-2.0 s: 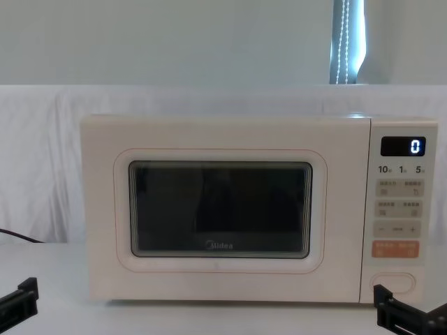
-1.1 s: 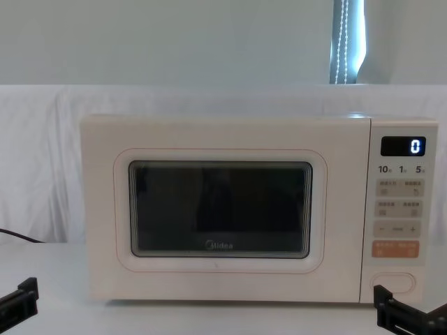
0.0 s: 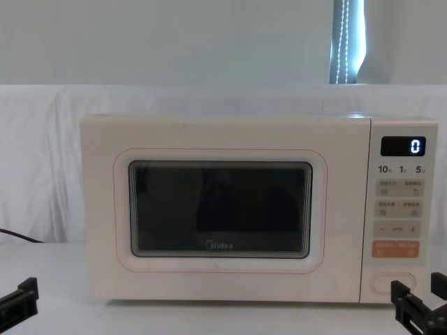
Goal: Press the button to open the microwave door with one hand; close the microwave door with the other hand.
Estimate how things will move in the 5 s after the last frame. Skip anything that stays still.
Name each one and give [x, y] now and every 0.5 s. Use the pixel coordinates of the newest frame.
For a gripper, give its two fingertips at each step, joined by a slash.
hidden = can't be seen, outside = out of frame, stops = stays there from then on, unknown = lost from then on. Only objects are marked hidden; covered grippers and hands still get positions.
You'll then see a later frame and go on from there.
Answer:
right gripper: [397, 290]/[437, 283] [412, 290]/[429, 287] [419, 288]/[427, 287] [421, 285]/[430, 284] [421, 284]/[429, 283] [409, 290]/[417, 289] [398, 293]/[405, 292] [391, 290]/[399, 289] [389, 286]/[396, 286] [389, 285]/[397, 285] [395, 284]/[402, 284]

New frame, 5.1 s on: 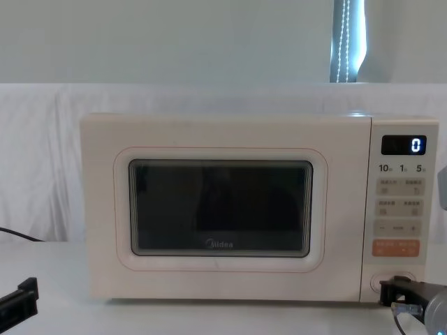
cream microwave door with window: [224, 209] [224, 209] [222, 209] [208, 235] [154, 240] [127, 239] stops
right gripper: [396, 284]/[403, 284] [393, 284]/[400, 284] [388, 280]/[395, 280] [384, 280]/[392, 280] [388, 278]/[395, 278] [390, 283]/[398, 283] [406, 287]/[415, 287] [430, 279]/[439, 279] outside outside [446, 267]/[446, 267]

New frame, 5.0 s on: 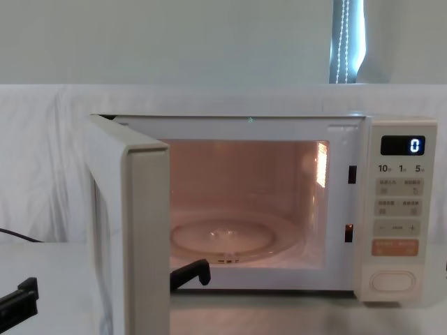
left gripper: [31, 288]/[0, 288] [31, 288]/[0, 288] [20, 288]/[0, 288] [9, 288]/[0, 288] outside outside outside outside outside [34, 202]/[30, 200] [79, 198]/[74, 196]

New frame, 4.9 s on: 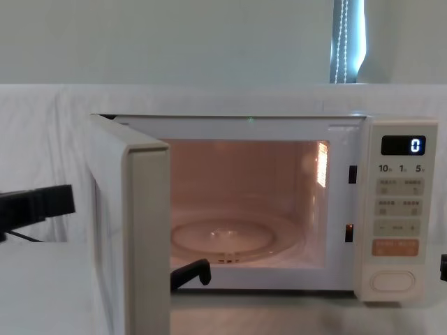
cream microwave door with window: [126, 240] [131, 240] [157, 240] [181, 239] [202, 235] [218, 230] [225, 224] [229, 218] [228, 214] [227, 212] [225, 210]
left gripper: [71, 200]/[67, 198] [109, 191]/[105, 189] [148, 178]/[144, 175] [179, 166]/[174, 164] [213, 159]/[208, 157] [236, 154]/[230, 153] [246, 149]/[240, 148] [258, 147]/[252, 146] [259, 152]/[253, 151] [261, 151]/[255, 149] [263, 149]/[257, 148]

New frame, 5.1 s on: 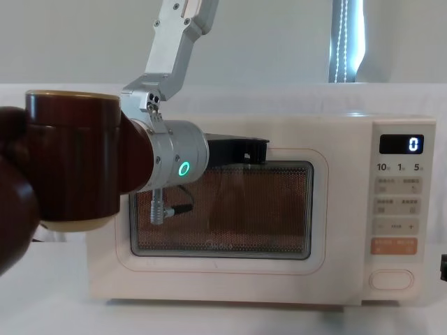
left gripper: [263, 149]/[257, 147] [260, 150]/[254, 149] [257, 152]/[251, 150] [254, 151]/[248, 150] [257, 143]/[251, 141] [213, 153]/[205, 151] [120, 186]/[111, 185] [50, 224]/[40, 224] [12, 258]/[3, 258] [16, 268]/[7, 268] [17, 267]/[8, 267]

